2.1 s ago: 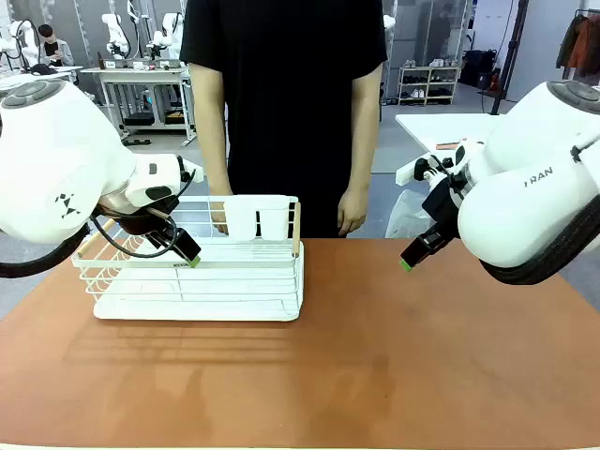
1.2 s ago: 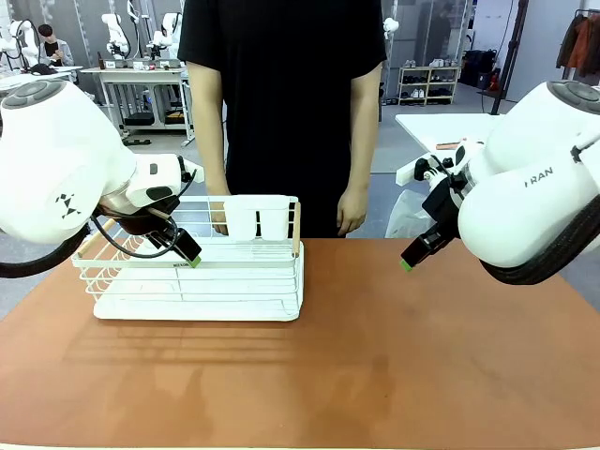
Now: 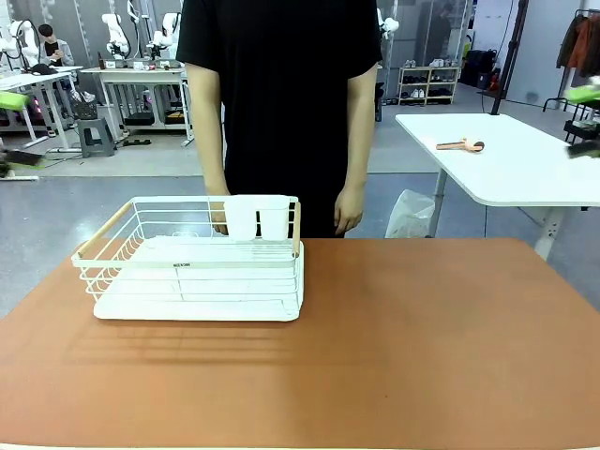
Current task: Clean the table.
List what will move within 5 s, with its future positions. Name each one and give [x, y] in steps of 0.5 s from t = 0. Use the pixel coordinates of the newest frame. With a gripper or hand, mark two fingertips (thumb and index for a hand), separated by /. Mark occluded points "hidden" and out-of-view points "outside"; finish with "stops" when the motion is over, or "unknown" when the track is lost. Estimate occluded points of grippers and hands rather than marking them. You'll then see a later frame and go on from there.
pink-handled lint roller: [462, 145] [462, 145] [462, 145] [462, 145] [462, 145] [453, 142] [442, 138] [431, 134] [356, 138] [318, 148] [351, 157]
hand on the left: [229, 225]/[226, 235] [228, 224]/[225, 235] [228, 224]/[226, 235] [240, 224]/[237, 236] [295, 220]/[289, 232] [321, 210]/[317, 220] [336, 197]/[336, 208] [351, 185]/[354, 195] [321, 155]/[322, 165] [299, 149]/[301, 159] [285, 168]/[287, 178]
hand on the right: [336, 225]/[337, 234] [332, 223]/[333, 233] [326, 220]/[327, 229] [335, 201]/[336, 208] [410, 159]/[407, 167] [426, 144]/[421, 152] [423, 137]/[416, 146] [420, 130]/[412, 139] [350, 134]/[350, 144] [319, 143]/[315, 156] [355, 150]/[346, 165]
robot's left gripper: [26, 120]/[47, 172] outside outside stops
robot's right gripper: [564, 152]/[567, 101] outside outside outside stops

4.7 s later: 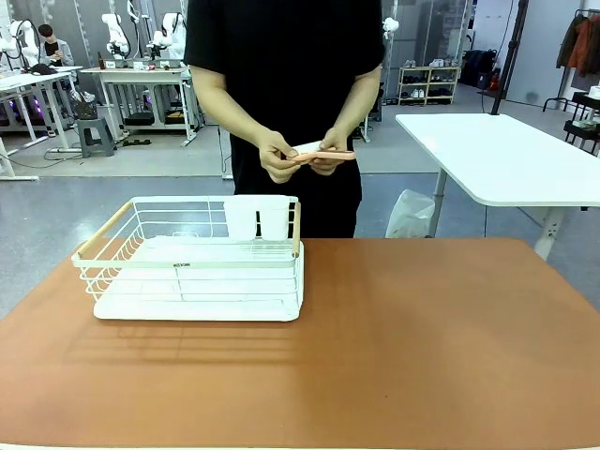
pink-handled lint roller: [317, 153] [374, 161] [432, 168] [452, 171] stops
hand on the left: [296, 154]/[299, 163] [278, 178]/[278, 188] [260, 201]/[258, 213] [249, 212]/[245, 224] [241, 212]/[237, 225] [237, 215]/[233, 227] [234, 219]/[231, 231] [232, 223]/[229, 235] stops
hand on the right: [322, 146]/[313, 161] [377, 153]/[367, 167] [432, 160]/[422, 172] [451, 162]/[441, 174] [446, 159]/[437, 172] [443, 158]/[436, 171] [443, 157]/[436, 171] [443, 156]/[436, 171] [444, 156]/[437, 171] stops
robot's right gripper: outside outside outside outside outside [581, 179]/[569, 121] [528, 178]/[518, 124] [497, 176]/[488, 125] [484, 184]/[472, 135] [479, 180]/[469, 141] [471, 172]/[467, 158]

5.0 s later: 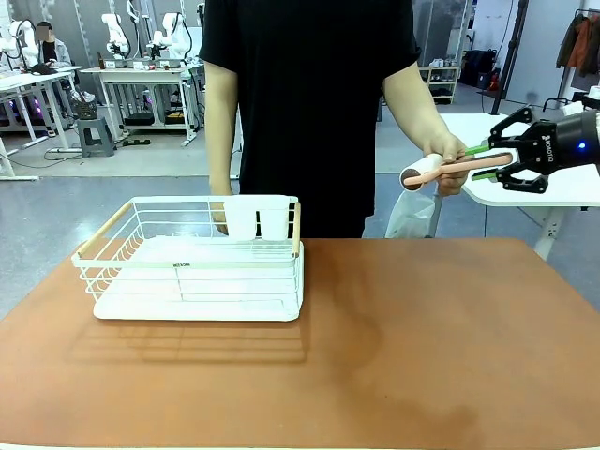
white wire dish rack: [191, 260] [191, 260] [191, 260] [191, 260] [191, 260] [191, 260] [212, 231] [245, 190] [275, 180] [290, 171] [285, 164]
pink-handled lint roller: [448, 170] [450, 171] [451, 173] [451, 173] [451, 173] [451, 173] [451, 173] [451, 173] [451, 173] [435, 181] [394, 200]
hand on the left: [231, 225]/[228, 236] [231, 225]/[227, 236] [230, 225]/[226, 236] [225, 224]/[222, 236] [169, 221]/[160, 235] [131, 225]/[120, 244] [149, 199]/[139, 224] [183, 160]/[171, 186] [210, 156]/[199, 178] [225, 151]/[215, 172] [222, 146]/[213, 168]
hand on the right: [447, 158]/[441, 172] [458, 151]/[443, 174] [453, 157]/[436, 184] [389, 210]/[388, 223] [351, 220]/[351, 230] [317, 224]/[322, 249] [317, 206]/[326, 240] [343, 179]/[355, 211] [359, 174]/[372, 199] [365, 167]/[378, 188] [355, 157]/[366, 179]
robot's right gripper: [471, 172]/[467, 158] [470, 172]/[467, 162] [471, 173]/[468, 162] [471, 173]/[468, 162] [471, 173]/[468, 162] [471, 173]/[468, 162] [471, 173]/[468, 162] [471, 173]/[468, 162] [471, 173]/[468, 162] [471, 175]/[468, 165] [445, 182]/[439, 174]

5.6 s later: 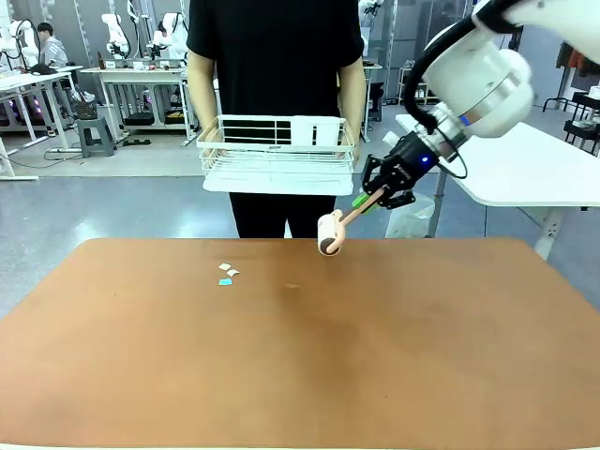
white wire dish rack: [278, 156] [284, 156] [290, 157] [292, 157] [292, 157] [292, 158] [293, 159] stops
pink-handled lint roller: [345, 223] [333, 224] [322, 225] [305, 234] [285, 247] [276, 254] [256, 256] [227, 257] [209, 258] [213, 257] [249, 249]
blue paper scrap: [225, 282] [225, 282] [225, 282] [225, 282] [225, 282] [225, 282] [216, 278] [202, 271] [192, 267] [199, 266] [236, 260]
hand on the left: [218, 141]/[210, 163] [227, 141]/[219, 164] [236, 141]/[228, 165] stops
hand on the right: [343, 145]/[352, 167] [350, 146]/[358, 168] [357, 148]/[364, 169] stops
robot's right gripper: [363, 213]/[356, 208] [352, 211]/[346, 206] [347, 215]/[341, 209] [308, 232]/[302, 226] [297, 240]/[291, 234] [293, 249]/[287, 244] [276, 253]/[270, 247] [236, 255]/[230, 250] [226, 255]/[220, 250] [228, 252]/[222, 247] [265, 242]/[259, 236]

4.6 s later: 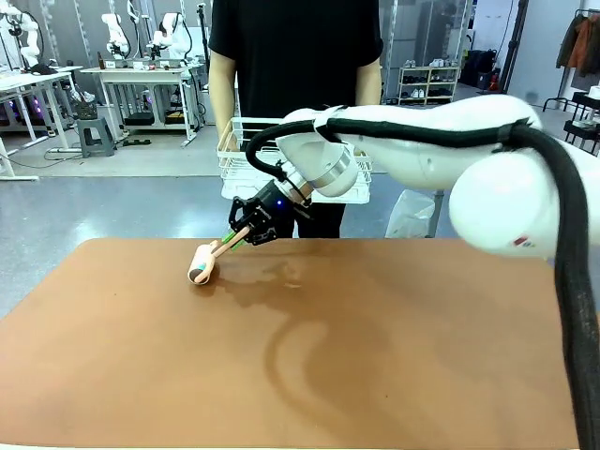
white wire dish rack: [295, 160] [297, 160] [298, 160] [299, 160] [300, 160] [309, 166] [306, 187] [303, 210] [302, 251] stops
pink-handled lint roller: [214, 257] [258, 247] [332, 238] [395, 244] [456, 253] [457, 247] stops
blue paper scrap: [202, 266] [245, 259] [323, 253] [391, 263] [456, 278] [457, 272] stops
hand on the left: [237, 145]/[230, 168] [238, 145]/[231, 168] [239, 145]/[231, 168] [239, 146]/[232, 168] [240, 146]/[232, 168] [245, 150]/[238, 173] [236, 166]/[228, 190] [226, 186]/[216, 211] [210, 223]/[201, 247] [202, 231]/[194, 247] [245, 212]/[238, 220]
hand on the right: [358, 150]/[365, 172] [358, 150]/[366, 172] [358, 149]/[366, 172] [359, 149]/[367, 172] [361, 149]/[368, 172] [368, 153]/[377, 175] [371, 166]/[382, 189] [375, 183]/[387, 207] [388, 219]/[403, 242] [406, 230]/[415, 242] [386, 211]/[389, 221]
robot's right gripper: [232, 251]/[225, 245] [276, 240]/[270, 235] [353, 229]/[345, 224] [468, 220]/[456, 219] [473, 233]/[461, 232] [475, 228]/[463, 227] stops

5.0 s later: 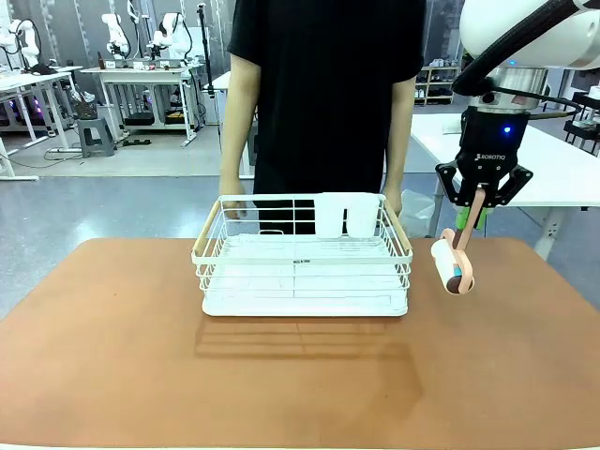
pink-handled lint roller: [457, 247] [457, 247] [457, 247] [448, 242] [456, 235] [466, 236] [471, 241] [471, 248] [467, 261] [470, 269] [471, 275]
blue paper scrap: [457, 272] [457, 272] [457, 272] [440, 261] [440, 249] [448, 247] [452, 250] [454, 256] [450, 267] stops
hand on the left: [245, 212]/[238, 220] [263, 214]/[260, 224] [257, 214]/[253, 224] [247, 217]/[244, 227] [248, 220]/[245, 231] stops
hand on the right: [386, 211]/[389, 221] [393, 217]/[396, 228] [375, 212]/[377, 223] [348, 208]/[348, 220] [353, 212]/[353, 223] stops
robot's right gripper: [475, 228]/[463, 227] [475, 228]/[463, 227] [475, 228]/[463, 228] [464, 223]/[452, 219] [466, 215]/[458, 209] [477, 219]/[472, 212] [480, 229]/[476, 222] [481, 237]/[478, 230] [479, 252]/[476, 245] [491, 274]/[478, 247] [505, 289]/[486, 253]

